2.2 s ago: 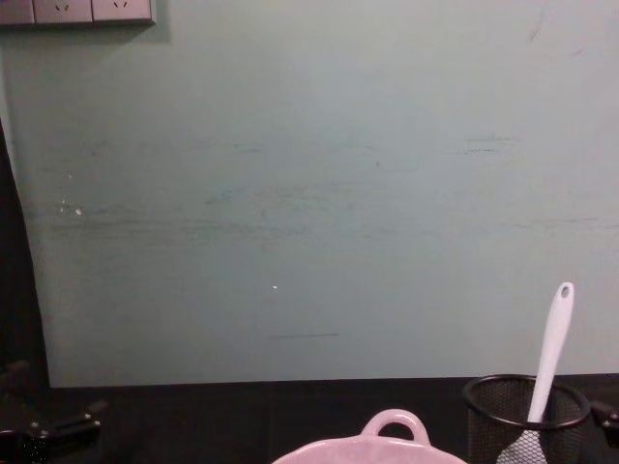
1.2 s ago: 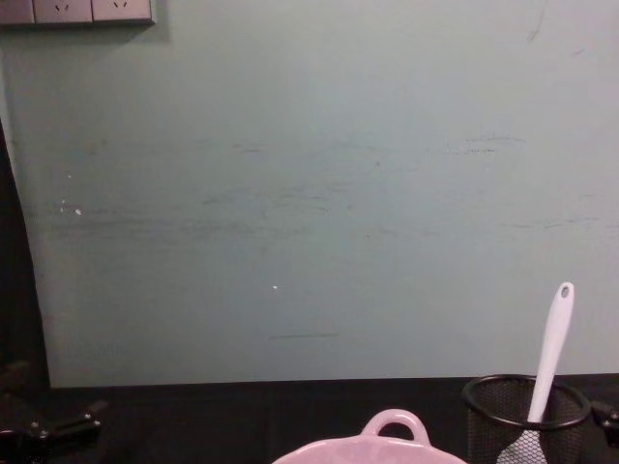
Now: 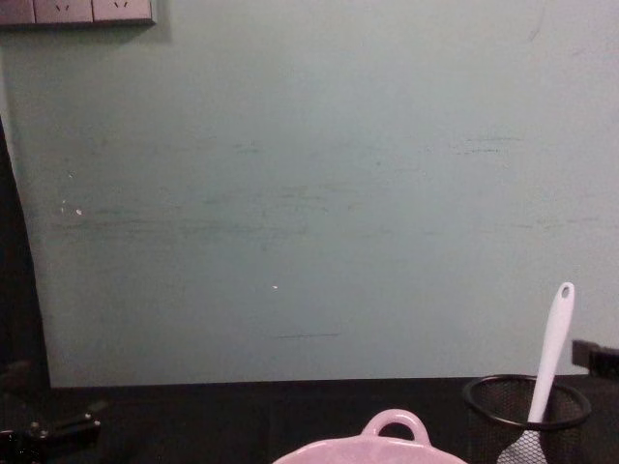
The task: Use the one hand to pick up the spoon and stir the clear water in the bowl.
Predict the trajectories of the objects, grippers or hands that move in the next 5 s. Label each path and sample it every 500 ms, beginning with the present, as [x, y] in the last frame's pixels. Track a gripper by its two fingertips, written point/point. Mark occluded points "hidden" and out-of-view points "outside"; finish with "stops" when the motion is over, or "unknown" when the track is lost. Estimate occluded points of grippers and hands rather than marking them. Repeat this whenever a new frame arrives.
white silicone spatula: [539, 404] [539, 404] [539, 404] [539, 404] [539, 402] [538, 380] [535, 315] [532, 251] [531, 226] [530, 228] [463, 273]
robot's right gripper: [580, 354]/outside [534, 304]/[586, 332] [530, 283]/[567, 331] [526, 289]/[557, 322] [539, 300]/[553, 315] [545, 281]/[552, 284] [530, 183]/[537, 183] [521, 114]/[528, 114] [522, 117]/[529, 117] stops

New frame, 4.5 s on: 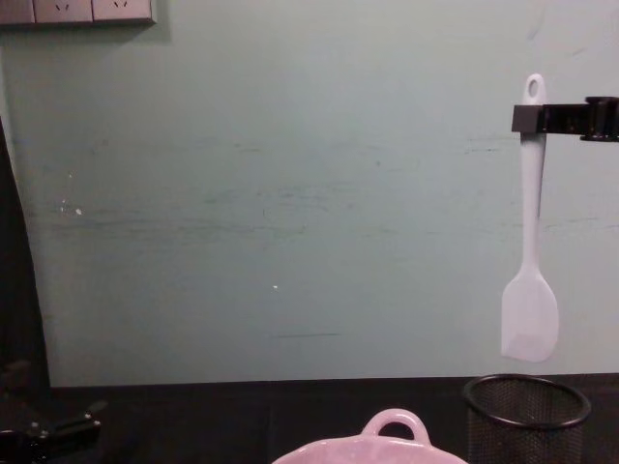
white silicone spatula: [530, 228] [463, 273] [395, 318] [360, 351] [373, 366] [386, 381] [367, 391] [326, 397] [324, 401] [333, 405] [335, 406]
robot's right gripper: [522, 119]/[529, 119] [522, 119]/[529, 119] [386, 165]/[394, 165] [332, 253]/[340, 250] [297, 295]/[305, 292] [329, 290]/[337, 287] [372, 296]/[379, 294] [311, 292]/[319, 292] [362, 278]/[369, 278] [393, 286]/[400, 286] [314, 291]/[321, 291]

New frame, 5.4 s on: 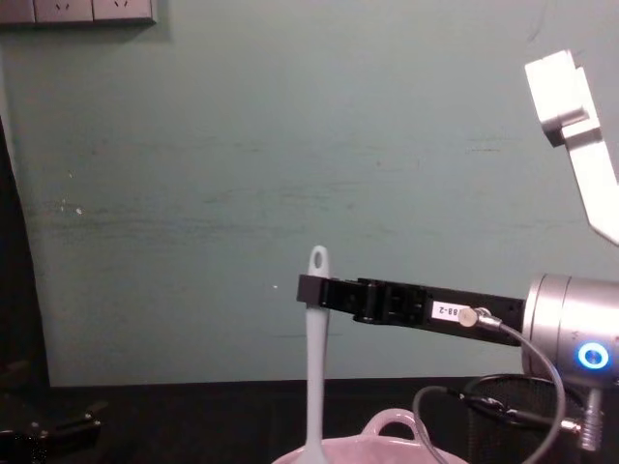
white silicone spatula: [315, 396] [400, 372] [382, 410] [370, 399] [356, 390] [333, 393] [309, 397] [359, 383] [402, 387] [375, 401] [319, 407]
robot's right gripper: [306, 286]/[313, 286] [394, 270]/[402, 270] [373, 296]/[380, 295] [301, 289]/[309, 289] [371, 279]/[379, 278] [377, 290]/[384, 289] [297, 284]/[305, 284] [345, 283]/[352, 282] [402, 277]/[409, 276] [328, 312]/[336, 309] [278, 302]/[286, 300]

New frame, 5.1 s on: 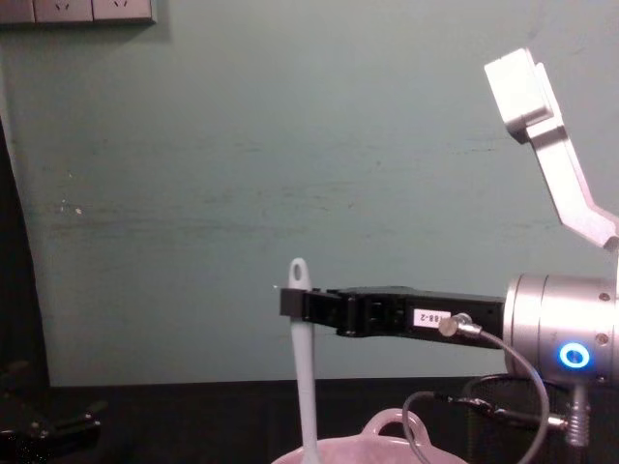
white silicone spatula: [308, 409] [393, 373] [367, 396] [315, 405] [340, 388] [395, 375] [379, 398] [321, 409] [365, 323] [469, 244] [513, 248]
robot's right gripper: [289, 299]/[296, 298] [380, 273]/[387, 273] [359, 290]/[367, 289] [288, 292]/[296, 291] [313, 282]/[321, 282] [394, 270]/[401, 270] [349, 296]/[357, 294] [292, 294]/[300, 292] [354, 197]/[361, 196] [472, 123]/[479, 123] [509, 136]/[516, 136]

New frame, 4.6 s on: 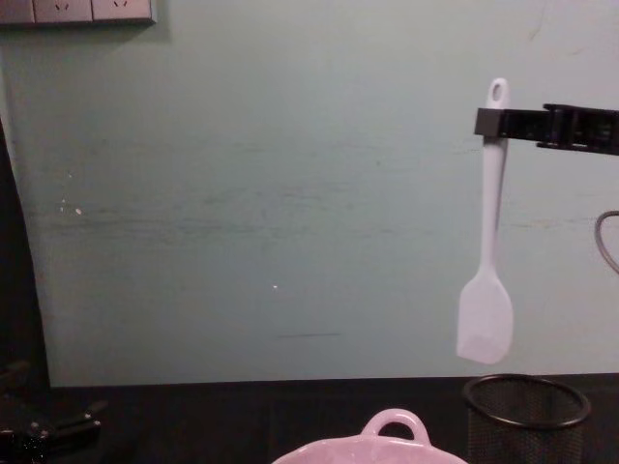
white silicone spatula: [489, 232] [518, 252] [524, 306] [530, 360] [532, 385] [538, 395] [544, 399] [548, 402] stops
robot's right gripper: [486, 122]/[493, 122] [514, 144]/[521, 145] [540, 205]/[547, 207] [531, 259]/[537, 261] [536, 285]/[542, 288] [538, 290]/[549, 296] [538, 301]/[570, 318] [540, 305]/[585, 328] [611, 330]/outside outside [608, 396]/outside

